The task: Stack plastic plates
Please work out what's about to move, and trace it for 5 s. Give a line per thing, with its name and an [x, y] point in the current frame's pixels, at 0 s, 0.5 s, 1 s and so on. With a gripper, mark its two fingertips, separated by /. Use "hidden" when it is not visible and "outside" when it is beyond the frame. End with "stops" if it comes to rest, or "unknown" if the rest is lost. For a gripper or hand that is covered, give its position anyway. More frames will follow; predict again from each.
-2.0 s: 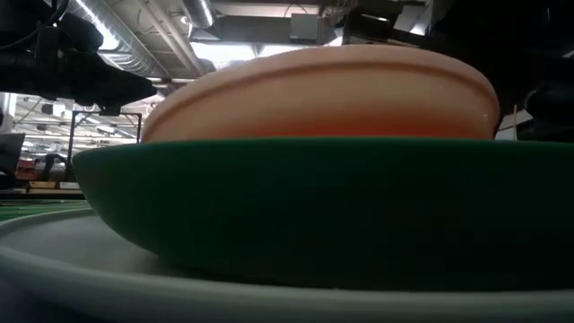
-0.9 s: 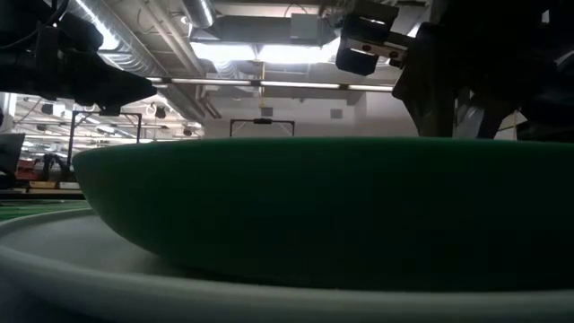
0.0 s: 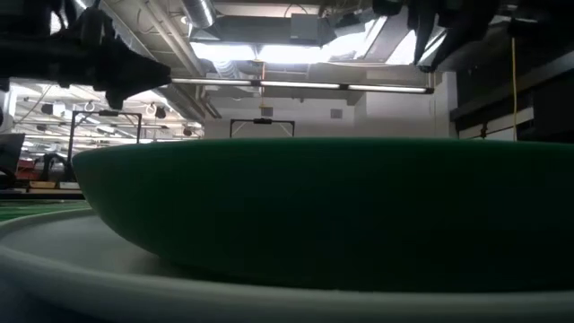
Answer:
robot's left gripper: [171, 78]/[171, 70] [202, 76]/[206, 70] [212, 117]/[218, 114] [203, 157]/[209, 155] [181, 166]/[188, 166] [166, 178]/[172, 179] [162, 187]/[169, 188] [162, 186]/[168, 188] [161, 197]/[167, 199] stops
robot's right gripper: [423, 61]/[412, 58] [426, 62]/[418, 58] [442, 69]/[435, 66] [462, 53]/[457, 50] [468, 58]/[464, 56] [451, 73]/[449, 71] [443, 92]/[442, 90] stops

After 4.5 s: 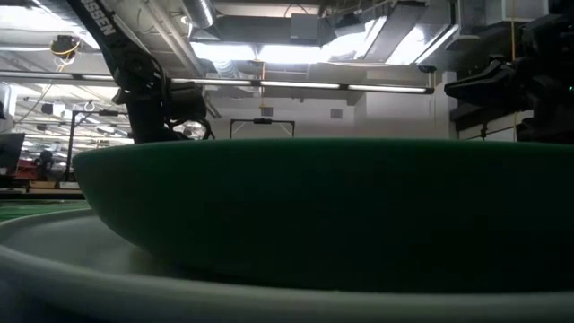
transparent green plate: hidden hidden hidden hidden [248, 151] [258, 110] [279, 65] [298, 85] [281, 109] [280, 130] [283, 163]
robot's left gripper: [161, 197]/[167, 199] [163, 198]/[164, 198] [169, 198]/[169, 198] [194, 176]/[194, 176] [238, 131]/[238, 131] [257, 79]/[257, 79] outside [248, 38]/[248, 38] [212, 62]/[212, 62] [208, 63]/[208, 63] [224, 77]/[204, 58]

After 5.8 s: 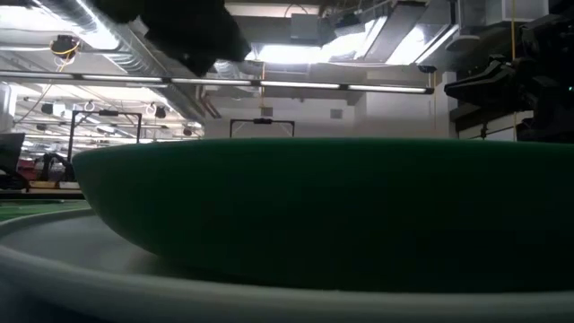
robot's left gripper: [247, 44]/[234, 24] [236, 36]/[230, 23] [205, 103]/[205, 100] [175, 149]/[175, 149] [164, 184]/[164, 184] [154, 197]/[153, 199] [154, 197]/[153, 199] [154, 197]/[153, 199] [163, 194]/[163, 195] [166, 193]/[167, 194] [170, 192]/[170, 192]

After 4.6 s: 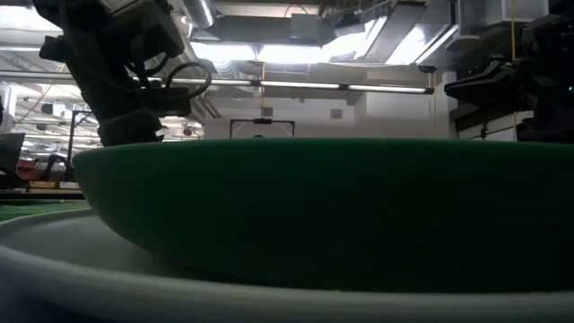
transparent orange plate: hidden hidden hidden hidden hidden hidden hidden hidden [265, 95] [282, 69] [277, 90]
robot's left gripper: [169, 192]/[170, 193] [168, 195]/[169, 196] [162, 213]/[162, 216] [163, 211]/[163, 214] [160, 208]/[160, 211] [160, 208]/[160, 209] [176, 196]/[176, 196] [245, 121]/[245, 121] [262, 56]/[262, 56] outside [242, 46]/[242, 46]

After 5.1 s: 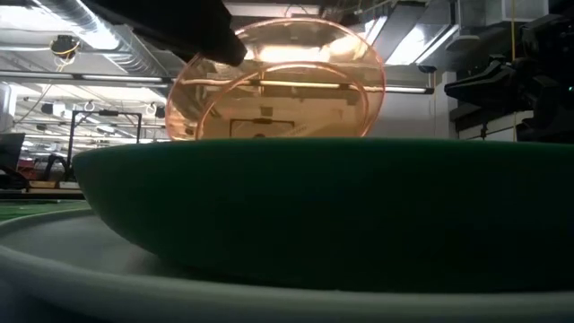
transparent orange plate: [275, 97] [287, 86] [283, 89] [283, 93] hidden hidden hidden hidden hidden hidden hidden
robot's left gripper: [242, 52]/[242, 52] [232, 20]/[232, 20] [235, 33]/[235, 33] [241, 39]/[240, 38] [250, 49]/[236, 26] [258, 52]/[246, 30] [240, 58]/[229, 35] [118, 109]/[111, 90] [39, 156]/[36, 151] [36, 195]/[33, 196] [27, 223]/[23, 230]

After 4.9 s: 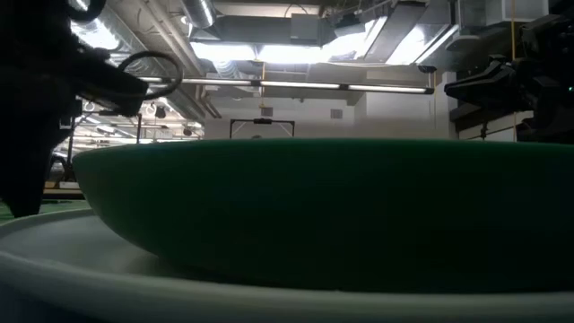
transparent green plate: [63, 212] [63, 212] [64, 205] [85, 194] [147, 157] [231, 96] [293, 46] [312, 60] [314, 110] [308, 127] [303, 144]
robot's left gripper: [30, 216]/[26, 221] [24, 228]/[22, 234] [24, 229]/[23, 229] [54, 193]/[54, 193] [137, 146]/[137, 146] [230, 59]/[230, 59] outside [221, 31]/[221, 31] [203, 109]/[203, 109] [199, 123]/[198, 124] [216, 116]/[194, 120]

